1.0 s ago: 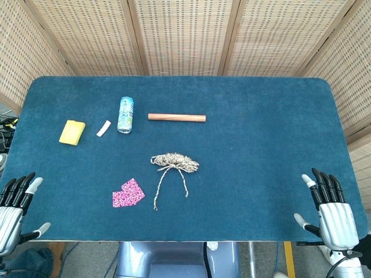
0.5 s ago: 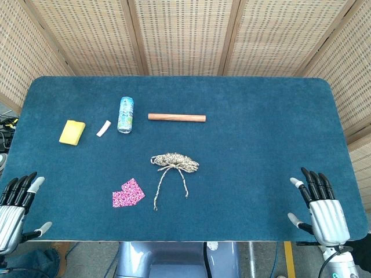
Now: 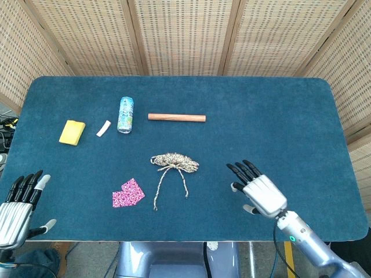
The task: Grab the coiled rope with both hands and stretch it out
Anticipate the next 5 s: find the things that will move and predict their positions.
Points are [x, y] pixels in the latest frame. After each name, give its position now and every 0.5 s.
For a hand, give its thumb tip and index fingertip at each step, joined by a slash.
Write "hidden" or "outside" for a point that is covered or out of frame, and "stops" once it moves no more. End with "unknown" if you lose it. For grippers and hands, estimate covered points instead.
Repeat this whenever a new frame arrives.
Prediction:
left robot hand: [55, 220]/[49, 175] [57, 218]/[52, 173] [57, 217]/[52, 172] [59, 217]/[54, 172] [59, 217]/[55, 172] [60, 217]/[56, 172] [61, 217]/[58, 173] [106, 208]/[119, 176] [137, 203]/[149, 189] [146, 206]/[158, 193] [150, 205]/[162, 193]
right robot hand: [244, 206]/[234, 190] [204, 199]/[192, 189] [189, 197]/[181, 191] [188, 195]/[184, 191] [188, 193]/[185, 191] [187, 193]/[185, 191] [187, 191]/[185, 189] [192, 185]/[190, 182] [195, 181]/[192, 179] [197, 180]/[194, 178] [199, 179]/[196, 177]

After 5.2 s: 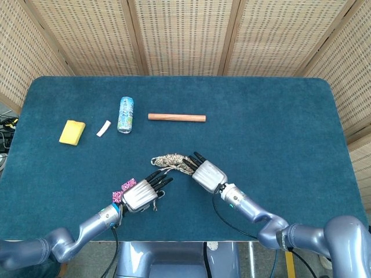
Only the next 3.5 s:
left robot hand: [151, 204]/[163, 193] [153, 203]/[165, 195] [155, 202]/[163, 195] [155, 200]/[160, 196] [147, 194]/[152, 190] [106, 172]/[110, 167] [81, 166]/[83, 161] [76, 174]/[83, 148]
right robot hand: [199, 179]/[197, 177] [202, 178]/[200, 176] [203, 178]/[201, 175] [204, 178]/[201, 175] [206, 176]/[204, 174] [221, 172]/[218, 169] [240, 172]/[236, 168] [252, 177]/[237, 152]

